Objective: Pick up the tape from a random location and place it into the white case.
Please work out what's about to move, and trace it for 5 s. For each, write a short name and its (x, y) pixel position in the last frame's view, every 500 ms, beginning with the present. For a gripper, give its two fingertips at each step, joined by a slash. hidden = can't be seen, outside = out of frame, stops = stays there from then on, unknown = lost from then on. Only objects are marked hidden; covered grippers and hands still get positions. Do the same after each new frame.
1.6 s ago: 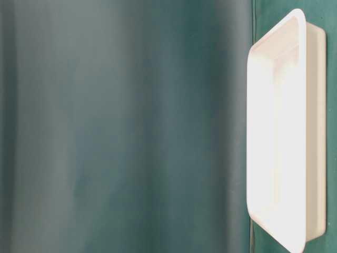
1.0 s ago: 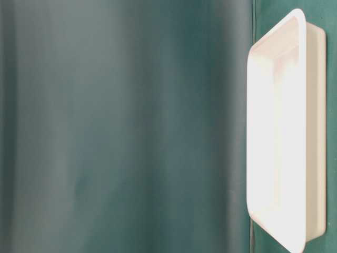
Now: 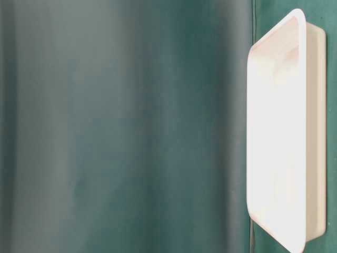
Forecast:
left gripper: outside outside outside (87, 136)/(96, 142) (79, 18)/(97, 35) outside outside outside outside outside outside

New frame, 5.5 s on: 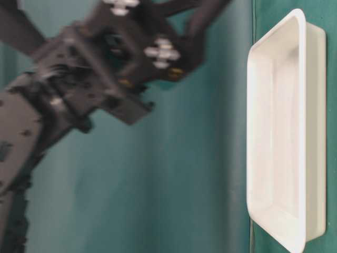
black tape roll: hidden hidden hidden hidden hidden hidden hidden hidden (202, 26) (189, 28) (189, 28)
left gripper: outside outside outside outside outside outside outside outside (212, 5)/(207, 19) (200, 6)/(195, 21) (201, 7)/(196, 22)

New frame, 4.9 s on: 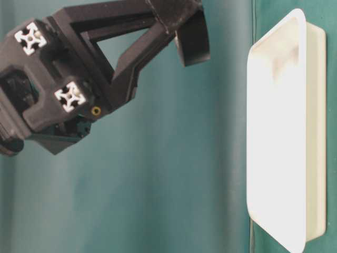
black tape roll: (190, 28) (189, 28) (185, 78) (181, 128) (177, 142) (171, 143) (163, 144) (162, 144) (162, 144) (162, 144) (166, 143)
left gripper: (201, 7)/(196, 22) (200, 7)/(195, 22) (197, 69)/(192, 74) (193, 130)/(188, 127) (189, 147)/(184, 141) (179, 139)/(176, 139) (169, 137)/(167, 138) (167, 136)/(165, 138) (167, 136)/(165, 138) (167, 136)/(165, 138) (171, 134)/(169, 136)

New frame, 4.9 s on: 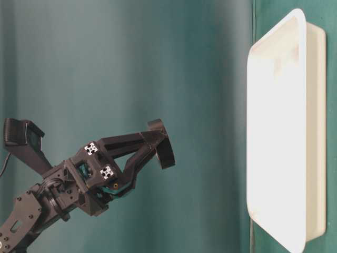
black tape roll: (162, 144) (187, 136) (252, 133) (276, 135) (286, 135) stops
left gripper: (167, 136)/(165, 138) (193, 125)/(191, 129) (260, 123)/(257, 127) (287, 126)/(283, 128) (291, 121)/(284, 123) (239, 125)/(234, 129) (232, 125)/(227, 124) (210, 149)/(206, 145) (169, 205)/(166, 204) outside outside

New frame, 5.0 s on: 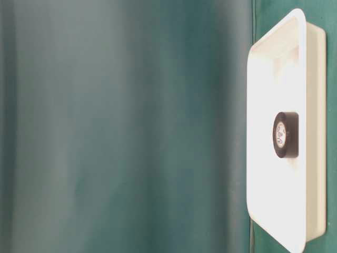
right gripper: outside outside outside outside (168, 21)/(150, 38) (184, 101)/(161, 149) outside outside outside outside outside

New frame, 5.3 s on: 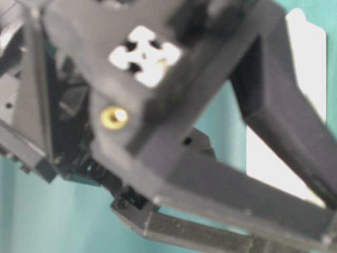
white tape roll: hidden hidden hidden hidden hidden hidden hidden hidden (203, 212) (205, 208) (206, 206)
right gripper: outside outside outside outside outside outside outside outside (176, 247)/(161, 219) (179, 242)/(163, 215) (180, 241)/(164, 213)

